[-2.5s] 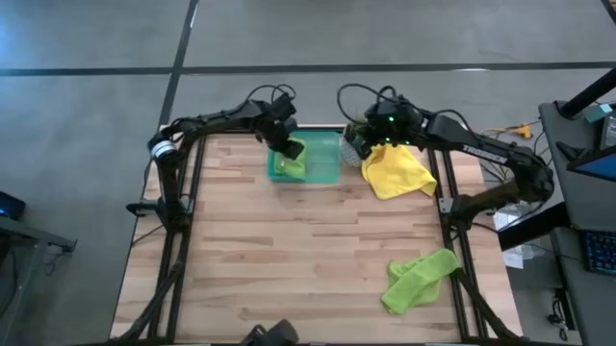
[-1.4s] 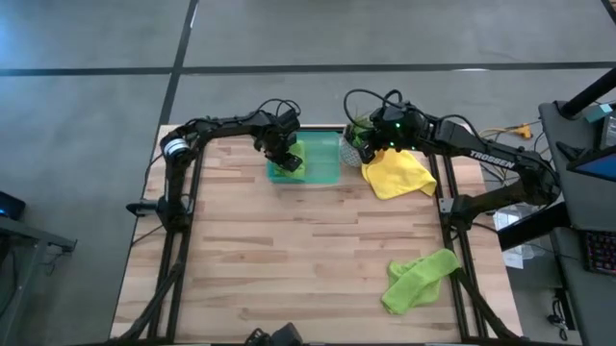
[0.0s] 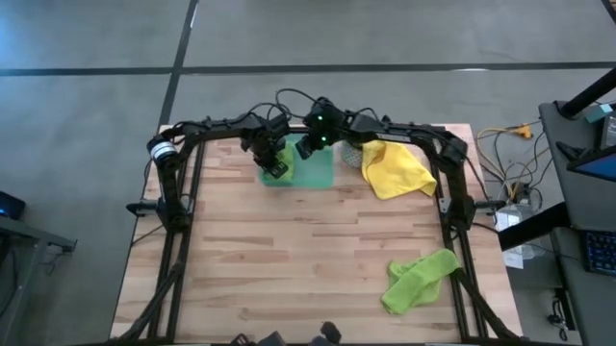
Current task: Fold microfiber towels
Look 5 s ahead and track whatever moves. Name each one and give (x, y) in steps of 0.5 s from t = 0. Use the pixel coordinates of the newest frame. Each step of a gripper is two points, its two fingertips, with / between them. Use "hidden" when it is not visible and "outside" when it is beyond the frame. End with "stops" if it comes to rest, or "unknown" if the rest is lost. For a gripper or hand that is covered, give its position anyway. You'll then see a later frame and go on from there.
robot's left gripper: (269, 171)/(269, 171) (269, 171)/(270, 172) (261, 160)/(269, 167) (254, 149)/(262, 157) (273, 144)/(280, 151) (281, 143)/(283, 145) (268, 146)/(268, 146) (280, 151)/(280, 151) (277, 153)/(277, 153) (274, 166)/(274, 166) (275, 174)/(275, 174)
robot's right gripper: (298, 147)/(298, 147) (287, 146)/(287, 146) (286, 144)/(286, 144) (281, 138)/(281, 138) (304, 134)/(304, 134) (365, 131)/(365, 131) (374, 136)/(374, 136) (369, 135)/(369, 135) (368, 137)/(368, 137) stops

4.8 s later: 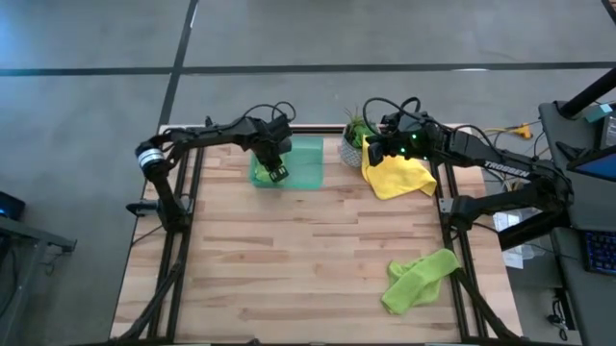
yellow microfiber towel: (395, 169) (395, 169) (395, 169) (395, 169) (395, 169) (395, 169) (395, 169) (395, 169) (395, 169) (395, 169) (356, 177)
robot's left gripper: (276, 168)/(276, 168) (270, 174)/(270, 174) (262, 180)/(262, 180) (257, 181)/(257, 181) (252, 161)/(252, 161) (241, 168)/(241, 168) (241, 189)/(241, 189) (243, 193)/(243, 193) (243, 194)/(243, 194) (244, 193)/(244, 193) (279, 156)/(279, 156)
robot's right gripper: (366, 139)/(366, 139) (365, 140)/(365, 140) (365, 141)/(365, 141) (365, 141)/(365, 141) (358, 152)/(358, 152) (365, 178)/(366, 177) (376, 147)/(384, 138) (372, 142)/(374, 131) (376, 142)/(377, 139) (378, 135)/(378, 135) (354, 142)/(354, 142)

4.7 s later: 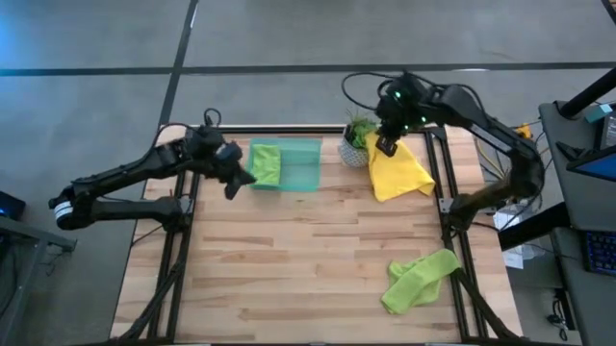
yellow microfiber towel: (396, 169) (330, 183) (321, 188) (324, 190) (327, 191) (339, 190) (340, 197) (337, 204) (331, 209) (317, 244) (312, 263)
robot's left gripper: (255, 181)/(255, 181) (291, 162)/(290, 165) (302, 170)/(301, 182) (305, 171)/(306, 183) (299, 183)/(299, 184) (286, 179)/(286, 179) (310, 183)/(310, 190) (319, 193)/(319, 198) (306, 197)/(306, 197) (268, 224)/(268, 224) (253, 287)/(253, 287)
robot's right gripper: (376, 135)/(376, 135) (343, 147)/(343, 147) (318, 155)/(318, 155) (325, 156)/(325, 156) (332, 160)/(332, 160) (343, 154)/(343, 154) (340, 167)/(340, 167) (339, 172)/(339, 172) (353, 172)/(353, 172) (367, 230)/(367, 230) (366, 293)/(366, 293)

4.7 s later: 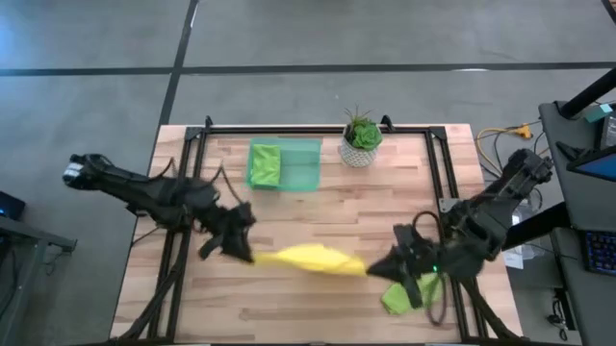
yellow microfiber towel: (311, 259) (314, 267) (316, 273) (308, 278) (278, 289) (271, 291) (264, 294) (264, 292) (273, 286) (290, 268) (288, 273)
robot's left gripper: (255, 261)/(255, 261) (259, 277)/(259, 277) (270, 232)/(270, 232) (253, 261)/(253, 261) (236, 273)/(236, 273) (271, 243)/(271, 243) (271, 252)/(271, 252) (270, 249)/(270, 249) (267, 248)/(267, 248) (244, 250)/(244, 250) (219, 257)/(219, 257)
robot's right gripper: (367, 268)/(367, 268) (363, 285)/(363, 285) (358, 242)/(358, 242) (357, 266)/(357, 266) (372, 288)/(372, 288) (347, 264)/(347, 264) (311, 267)/(311, 263) (292, 266)/(294, 254) (306, 256)/(306, 254) (330, 243)/(330, 243) (353, 265)/(353, 265)

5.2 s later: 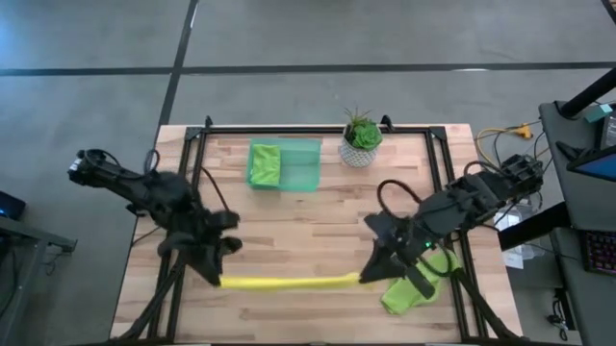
yellow microfiber towel: (289, 282) (311, 285) (308, 262) stops
robot's left gripper: (219, 286)/(219, 286) (251, 248)/(251, 248) (266, 216)/(266, 216) (275, 221)/(275, 221) (280, 209)/(280, 211) (268, 195)/(272, 202) (286, 234)/(288, 241) (291, 253)/(291, 259) stops
robot's right gripper: (361, 281)/(361, 281) (360, 248)/(360, 248) (346, 225)/(346, 225) (348, 215)/(348, 215) (345, 208)/(347, 203) (351, 225)/(353, 216) (356, 267)/(357, 258) (343, 296)/(345, 287) (349, 298)/(352, 288) (332, 303)/(335, 293) (335, 316)/(336, 316)

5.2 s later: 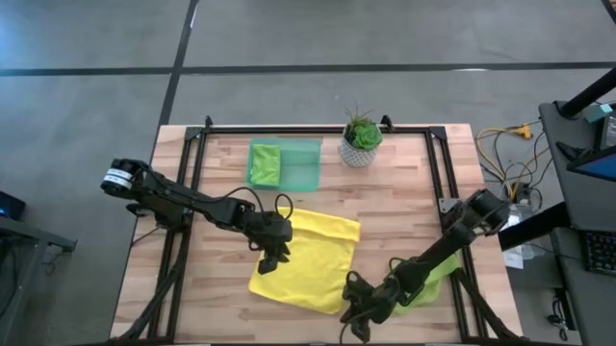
robot's left gripper: (289, 255)/(288, 261) (279, 241)/(279, 247) (283, 220)/(282, 227) (278, 226)/(277, 232) (246, 262)/(244, 269) (271, 261)/(270, 267) (277, 248)/(277, 255) (279, 242)/(279, 249) (281, 229)/(282, 235) (279, 219)/(281, 232) (275, 224)/(275, 225)
robot's right gripper: (340, 320)/(340, 320) (342, 278)/(342, 278) (344, 247)/(346, 241) (345, 251)/(348, 242) (345, 278)/(346, 271) (345, 244)/(346, 236) (351, 241)/(351, 234) (348, 233)/(348, 231) (340, 240)/(340, 240) stops

